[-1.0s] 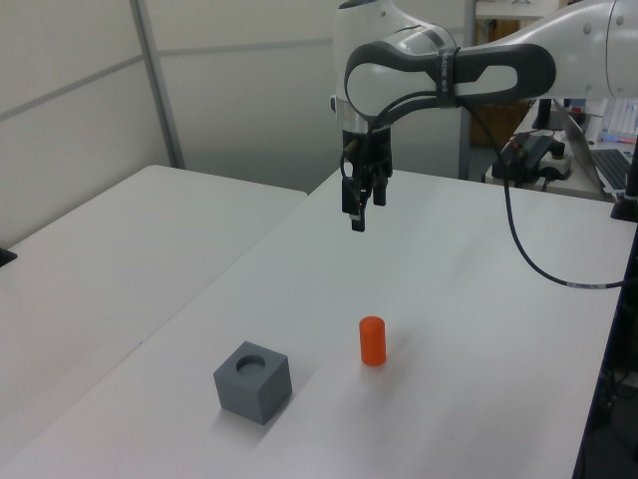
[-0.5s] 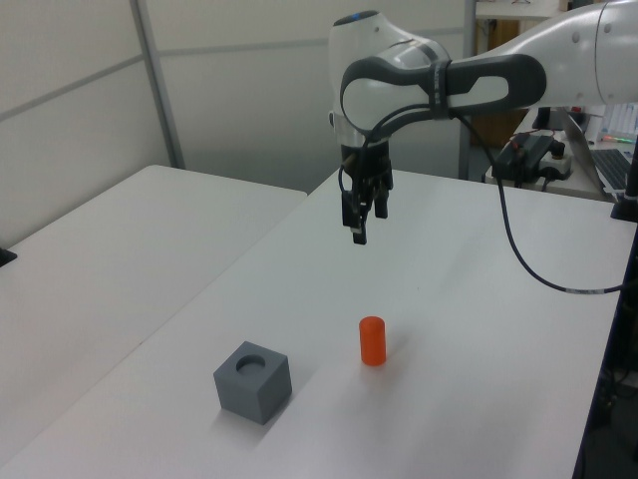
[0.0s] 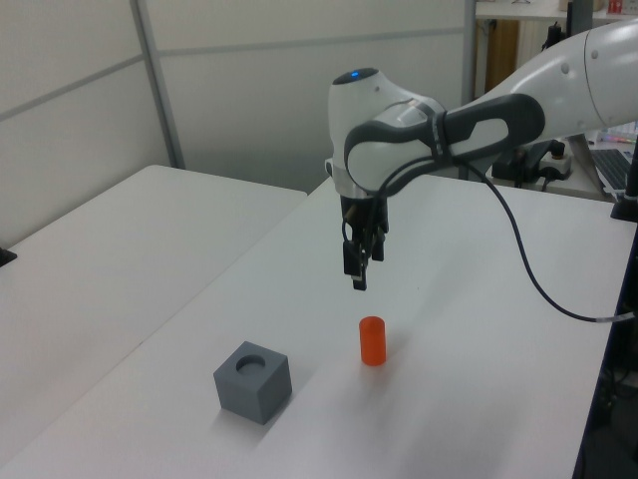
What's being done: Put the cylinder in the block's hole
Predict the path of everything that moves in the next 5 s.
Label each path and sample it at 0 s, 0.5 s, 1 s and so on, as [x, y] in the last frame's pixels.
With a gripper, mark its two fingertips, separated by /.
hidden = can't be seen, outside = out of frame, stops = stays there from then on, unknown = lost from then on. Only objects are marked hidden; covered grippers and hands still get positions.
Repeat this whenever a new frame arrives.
orange cylinder: [373, 341] [373, 341] [373, 341] [363, 337] [354, 336] [354, 336] [354, 335] [347, 329] [312, 315] [278, 315] [256, 342]
gripper: [377, 261]/[360, 288] [385, 287]/[373, 319] [388, 313]/[381, 343] [382, 322]/[380, 333] [371, 317]/[368, 329] [369, 305]/[362, 334] [361, 306]/[355, 335] [360, 314]/[356, 332] [323, 290]/[314, 307] [288, 296]/[276, 313] [266, 320]/[254, 339]

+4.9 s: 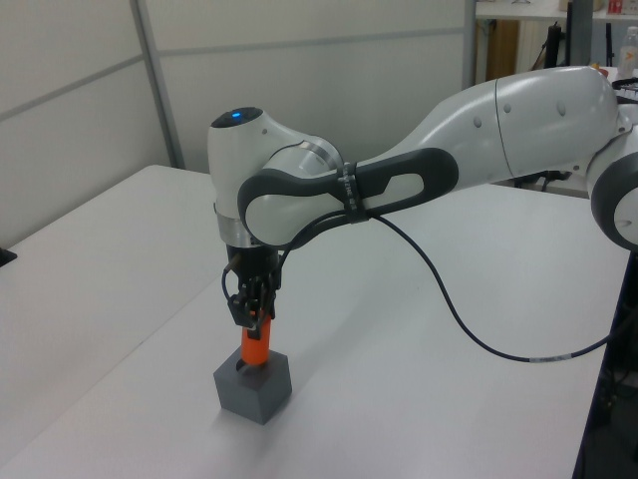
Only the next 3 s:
orange cylinder: [256, 340] [254, 348] [248, 354] stops
gripper: [268, 318]/[255, 336] [264, 328]/[252, 346] [266, 325]/[250, 350] [287, 257]/[263, 288] [328, 245]/[307, 275] [334, 241]/[313, 270] [334, 247]/[314, 276]

